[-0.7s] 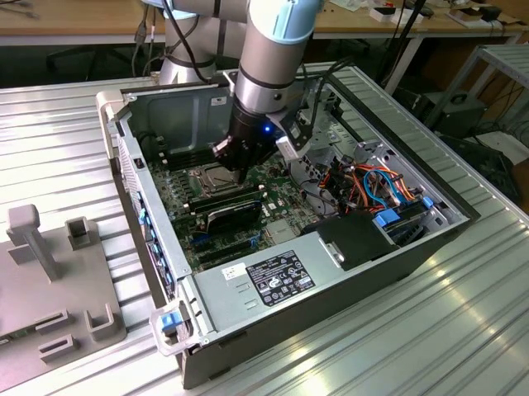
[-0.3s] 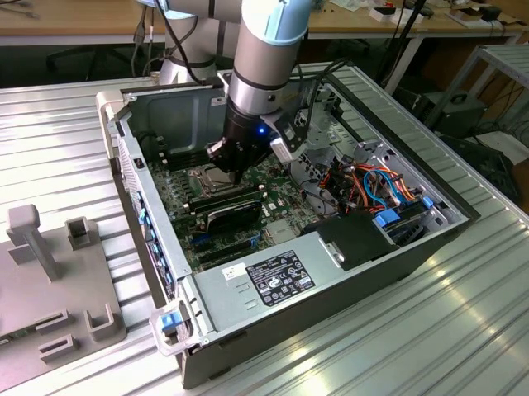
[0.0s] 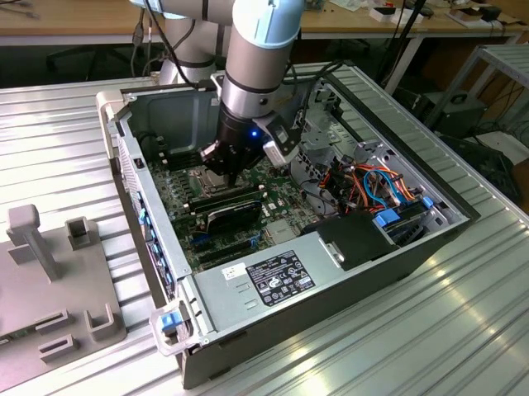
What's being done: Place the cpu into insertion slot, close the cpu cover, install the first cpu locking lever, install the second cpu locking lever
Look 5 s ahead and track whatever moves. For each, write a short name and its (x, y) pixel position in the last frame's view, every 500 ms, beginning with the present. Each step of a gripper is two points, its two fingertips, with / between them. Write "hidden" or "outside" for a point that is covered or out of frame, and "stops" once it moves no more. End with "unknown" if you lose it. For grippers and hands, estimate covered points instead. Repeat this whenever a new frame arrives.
gripper: (228, 183)/(228, 183) (225, 184)/(225, 184) (225, 183)/(225, 183) (226, 180)/(226, 180) (227, 180)/(227, 180) (226, 183)/(225, 183) (214, 186)/(214, 186) (209, 190)/(209, 190) stops

